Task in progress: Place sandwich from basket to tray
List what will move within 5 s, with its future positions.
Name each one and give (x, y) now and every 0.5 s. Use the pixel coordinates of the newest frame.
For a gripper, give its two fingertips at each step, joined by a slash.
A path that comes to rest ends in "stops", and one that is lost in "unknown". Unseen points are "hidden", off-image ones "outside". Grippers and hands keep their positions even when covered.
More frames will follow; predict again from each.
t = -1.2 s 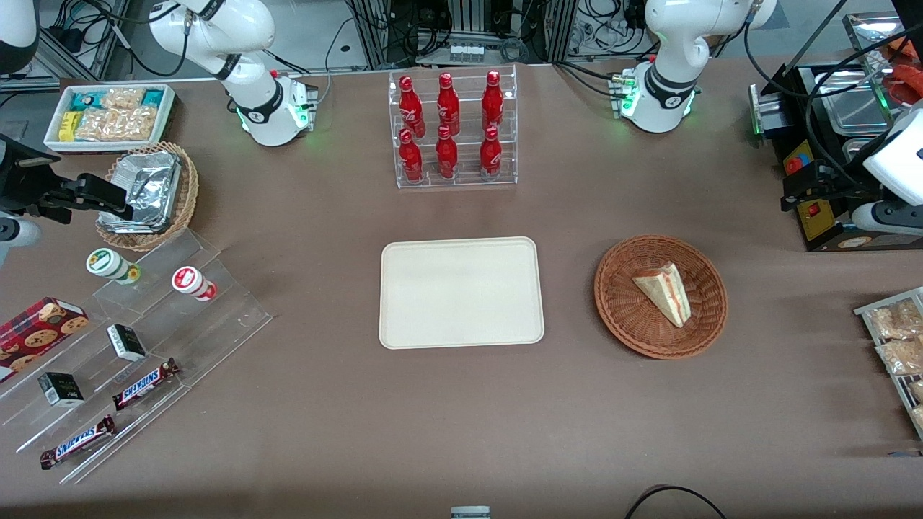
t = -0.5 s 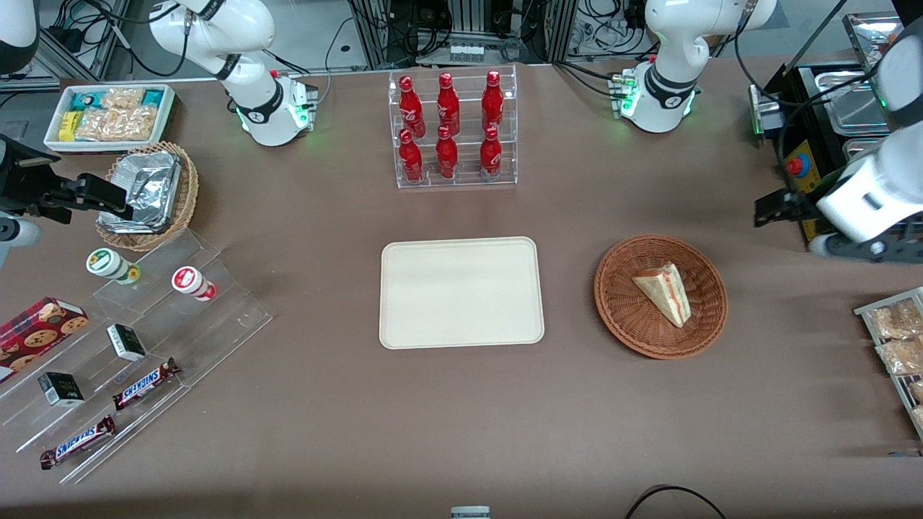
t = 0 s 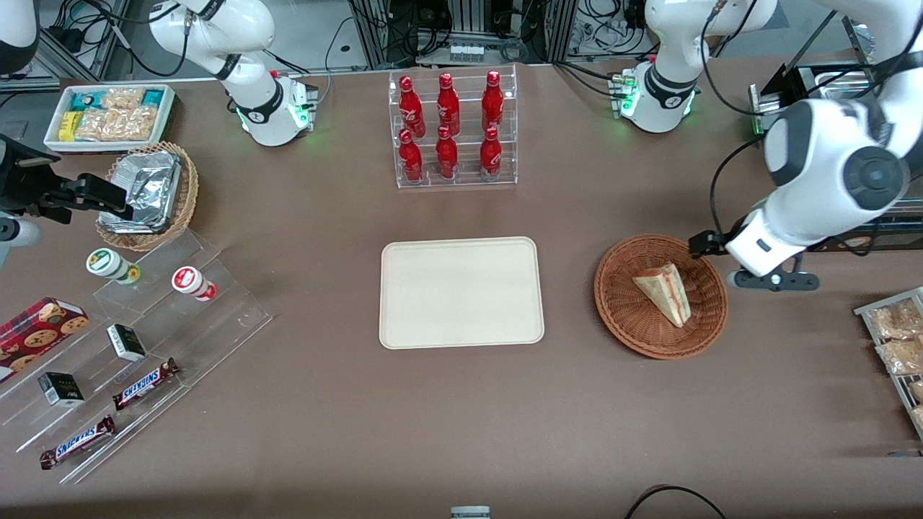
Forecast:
triangular sandwich: (665, 293) (665, 293) (665, 293) (665, 293) (665, 293) (641, 295) (606, 299) (549, 301) (495, 298) (467, 294) (462, 293)
gripper: (695, 255)/(741, 257) (668, 273)/(709, 262) (668, 283)/(699, 260) (653, 286)/(681, 262) (652, 287)/(670, 271) (661, 282)/(669, 275) (615, 277)/(622, 274) (545, 279)/(552, 277) (482, 277)/(488, 275) (457, 275)/(464, 272) (453, 273)/(460, 271)

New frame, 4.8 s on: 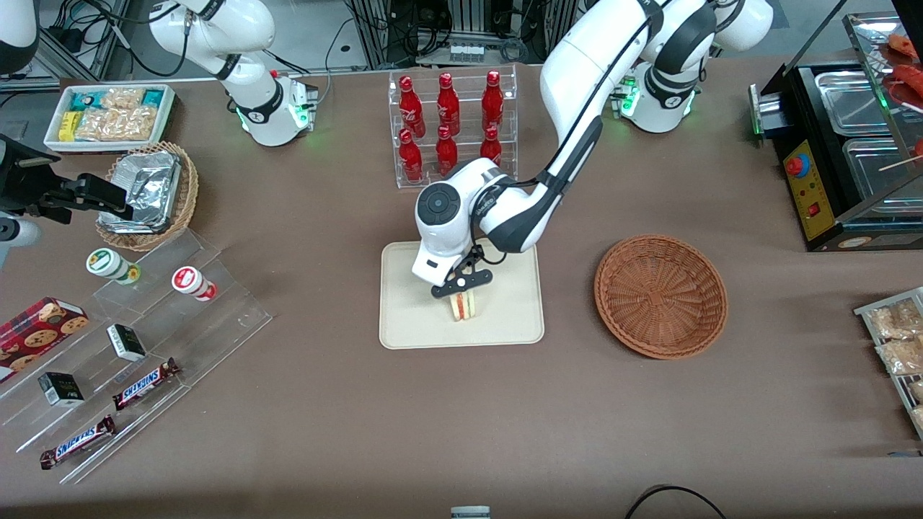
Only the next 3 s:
gripper: (453, 273)/(460, 271) (458, 276)/(465, 274) (454, 278)/(470, 273) (430, 280)/(469, 270) (432, 283)/(473, 271) (504, 287)/(549, 274) (631, 271)/(682, 265)

